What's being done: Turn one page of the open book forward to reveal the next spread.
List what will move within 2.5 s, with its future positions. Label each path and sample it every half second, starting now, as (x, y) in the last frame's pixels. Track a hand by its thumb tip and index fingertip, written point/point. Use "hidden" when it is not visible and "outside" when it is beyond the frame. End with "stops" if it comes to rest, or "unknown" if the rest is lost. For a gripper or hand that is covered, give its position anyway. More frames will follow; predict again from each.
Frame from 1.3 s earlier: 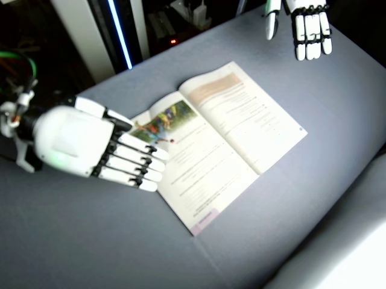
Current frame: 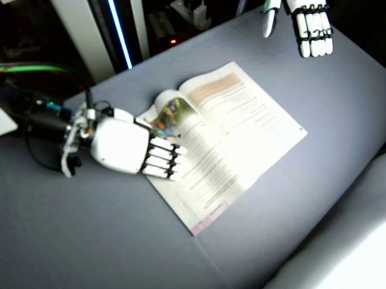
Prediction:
printed book page: (198, 154) (216, 142) (234, 129) (247, 115) (246, 113) (244, 115)
left white robot hand: (152, 127)/(186, 151) (174, 105)/(208, 123) (196, 82)/(230, 96) (210, 39)/(245, 45) (213, 4)/(255, 5) (203, 34)/(251, 45)
right white robot hand: (266, 37)/(306, 57) (270, 35)/(312, 53) (274, 33)/(318, 50) (282, 30)/(328, 46) (287, 30)/(333, 45) (282, 29)/(329, 46)

